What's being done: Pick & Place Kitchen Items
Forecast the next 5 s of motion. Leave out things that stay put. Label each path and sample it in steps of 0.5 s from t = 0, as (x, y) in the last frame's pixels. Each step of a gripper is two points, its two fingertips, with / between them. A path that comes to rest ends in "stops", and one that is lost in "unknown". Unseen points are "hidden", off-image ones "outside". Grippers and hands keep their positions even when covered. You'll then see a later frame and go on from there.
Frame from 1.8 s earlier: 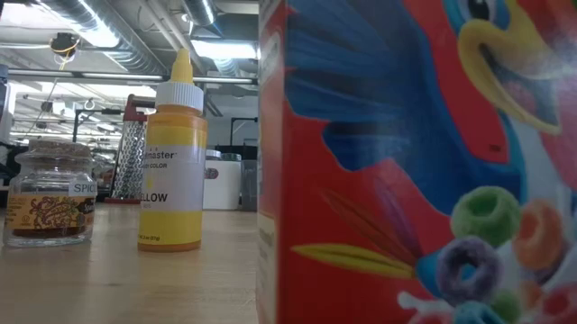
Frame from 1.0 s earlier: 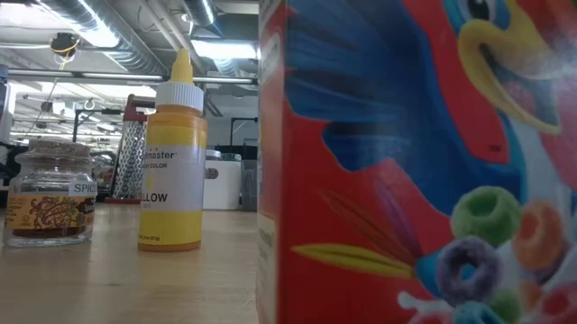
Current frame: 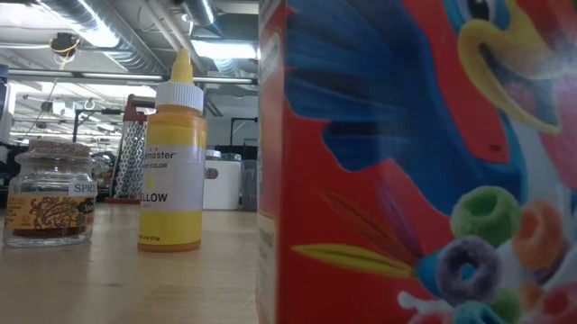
robot's left gripper: (178, 4)/outside (206, 12)/outside (215, 22)/outside (217, 73)/(148, 44) (210, 152)/(140, 150) (211, 172)/(150, 171) (198, 186)/(155, 185) (210, 121)/(178, 117) (266, 80)/(257, 77) (269, 128)/(271, 126) (262, 161)/(266, 161)

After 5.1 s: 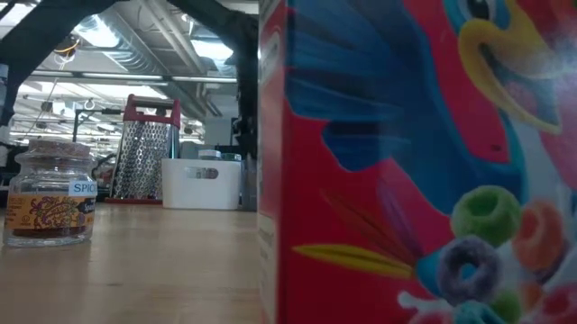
robot's left gripper: (256, 169)/(260, 169) (257, 180)/(261, 181) (260, 180)/(264, 180) (258, 186)/(264, 186) (258, 186)/(266, 186) (254, 168)/(262, 166) (258, 92)/(266, 83) (260, 13)/outside outside outside outside
robot's right gripper: outside outside outside outside outside outside outside outside outside (500, 1)/(499, 37) outside/(493, 34)

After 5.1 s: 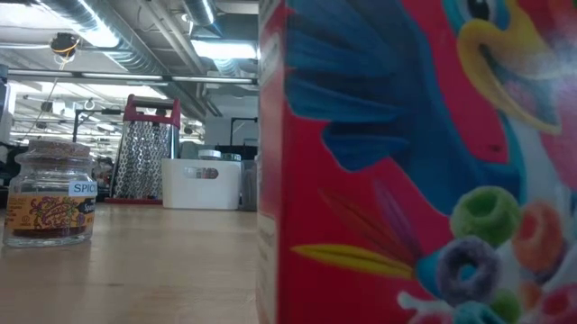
robot's left gripper: outside outside outside outside (148, 1)/outside (144, 16)/(127, 5) (143, 16)/(126, 4) (143, 16)/(126, 4) (143, 16)/(127, 4) (144, 16)/(130, 3) outside
robot's right gripper: outside/(488, 28) outside/(469, 19) outside/(495, 35) (533, 56)/(538, 91) (568, 70)/(566, 112) outside/(573, 135) outside/(571, 162) outside outside outside outside/(458, 20)

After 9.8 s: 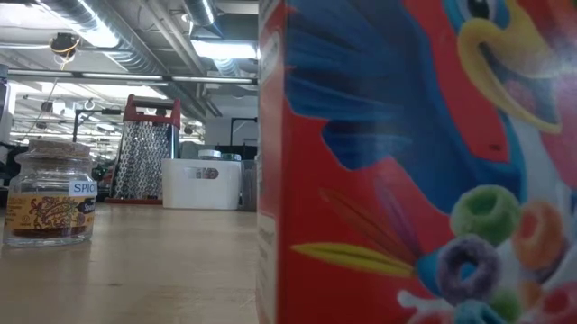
small dark green box: hidden hidden hidden hidden hidden hidden hidden hidden hidden (219, 35) (198, 100)
robot's left gripper: outside outside outside outside outside outside outside outside outside (225, 16)/(228, 12) (199, 88)/(206, 86)

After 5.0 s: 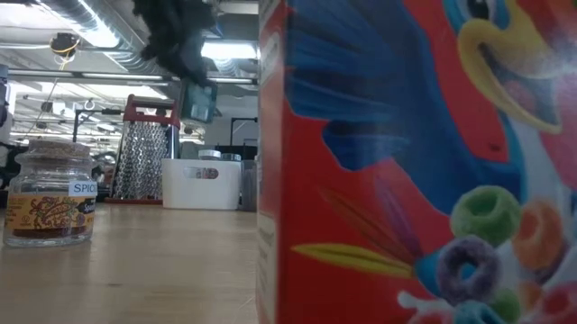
small dark green box: (198, 100) (189, 136) (188, 138) (191, 140) (195, 144) (203, 157) (206, 163) (206, 184) stops
robot's left gripper: (199, 88)/(206, 86) (188, 128)/(198, 126) (186, 130)/(197, 129) (188, 126)/(198, 125) (192, 135)/(203, 135) (201, 146)/(213, 145) (201, 148)/(215, 147) (201, 148)/(215, 147) (222, 117)/(232, 113) (222, 42)/(228, 30) (221, 52)/(229, 42)

